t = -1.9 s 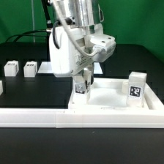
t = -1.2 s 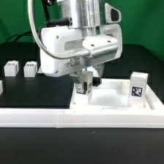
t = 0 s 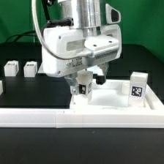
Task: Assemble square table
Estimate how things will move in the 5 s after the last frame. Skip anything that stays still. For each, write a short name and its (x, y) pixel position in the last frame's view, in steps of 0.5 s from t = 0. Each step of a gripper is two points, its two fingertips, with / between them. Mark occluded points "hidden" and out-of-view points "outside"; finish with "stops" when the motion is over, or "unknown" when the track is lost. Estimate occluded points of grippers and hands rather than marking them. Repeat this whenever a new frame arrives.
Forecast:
white table leg with markers: (138, 91) (138, 91) (138, 90) (138, 90) (138, 90) (138, 90) (138, 90) (138, 90) (138, 90) (138, 89) (138, 87)
gripper: (99, 85)/(79, 93) (98, 84)/(80, 93) (98, 74)/(92, 81) (91, 65)/(106, 67) (81, 66)/(105, 66) (64, 82)/(91, 83) (59, 87)/(88, 88) (62, 96)/(89, 94) (67, 99)/(85, 98) (73, 99)/(76, 99) (73, 99)/(75, 99)

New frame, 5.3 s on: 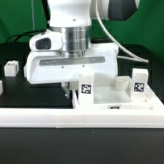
white square tabletop: (107, 94) (99, 91) (91, 89) (85, 90) (80, 92) (74, 90) (85, 87) (76, 90) (79, 94) (95, 95) (101, 96)
white table leg with markers: (86, 89) (89, 86) (111, 82) (112, 81) (113, 79) (115, 74) (121, 69) (107, 69) (105, 71) (112, 71) (115, 72)
white table leg with markers: (139, 86) (132, 80) (120, 70) (103, 69) (86, 68) (76, 64) (75, 59) (63, 65) (62, 70) (70, 72) (72, 73)
gripper: (72, 99)/(74, 98) (67, 99)/(69, 98) (80, 103)/(81, 102) (76, 103)/(76, 102) (96, 109)/(95, 108) (94, 107)/(93, 106) (116, 101)/(114, 100) (111, 102)/(109, 102) (111, 103)/(108, 103) (122, 99)/(120, 99) (129, 97)/(127, 97)

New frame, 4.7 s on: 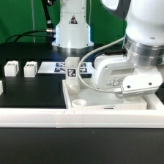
white square tabletop: (101, 96) (101, 96) (102, 94) (105, 92) (103, 94) stops
white table leg with markers: (115, 71) (114, 72) (117, 71) (120, 70) (121, 71) stops
white table leg with markers: (73, 73) (72, 73) (74, 71) (77, 67) (78, 70) (78, 71) stops
gripper: (132, 97)/(130, 97) (129, 97)/(127, 97) (134, 96)/(132, 96) (134, 95)/(132, 95) (134, 95)/(111, 92) (134, 95)/(108, 92) (126, 64)/(98, 58) (87, 47)/(59, 38) (84, 50)/(61, 37) (45, 50)/(39, 35) (40, 50)/(43, 36)

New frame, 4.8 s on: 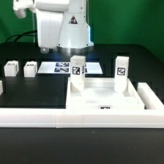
white table leg with markers: (30, 69) (30, 69) (30, 69) (30, 69) (30, 69) (30, 69) (30, 69) (30, 69) (30, 69) (31, 69) (35, 68)
gripper: (43, 50)/(42, 35) (15, 45)/(32, 37) (14, 48)/(36, 43) (17, 52)/(40, 51) (20, 54)/(43, 52) (21, 59)/(43, 55) (23, 61)/(45, 56) (25, 62)/(47, 60) (24, 63)/(45, 61) (19, 64)/(41, 63) (20, 66)/(41, 64)

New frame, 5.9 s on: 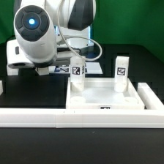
white table leg with markers: (42, 67) (46, 67) (47, 67) (49, 67) (46, 56) (43, 44) (42, 34) (57, 35) (77, 37) (99, 37) (110, 38)
gripper: (34, 68)/(55, 66) (41, 67)/(50, 66) (41, 67)/(50, 66) (43, 67)/(52, 66) (43, 67)/(52, 65) (36, 37)/(46, 34) (34, 36)/(45, 34) (59, 23)/(72, 21) (55, 26)/(67, 25) (99, 35)/(113, 34) (99, 36)/(114, 35)

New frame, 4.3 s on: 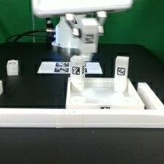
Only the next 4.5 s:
white table leg with markers: (88, 39) (110, 36) (115, 44) (133, 65) (128, 70) (129, 78) (132, 80) (133, 84) (134, 86) (134, 86)
gripper: (77, 36)/(90, 35) (99, 35)/(114, 34) (111, 43)/(125, 42) (125, 61)/(140, 59) (119, 71)/(133, 70) (122, 76)/(135, 75) (125, 77)/(138, 76) (126, 84)/(139, 83) (122, 85)/(142, 83) (117, 86)/(147, 83)

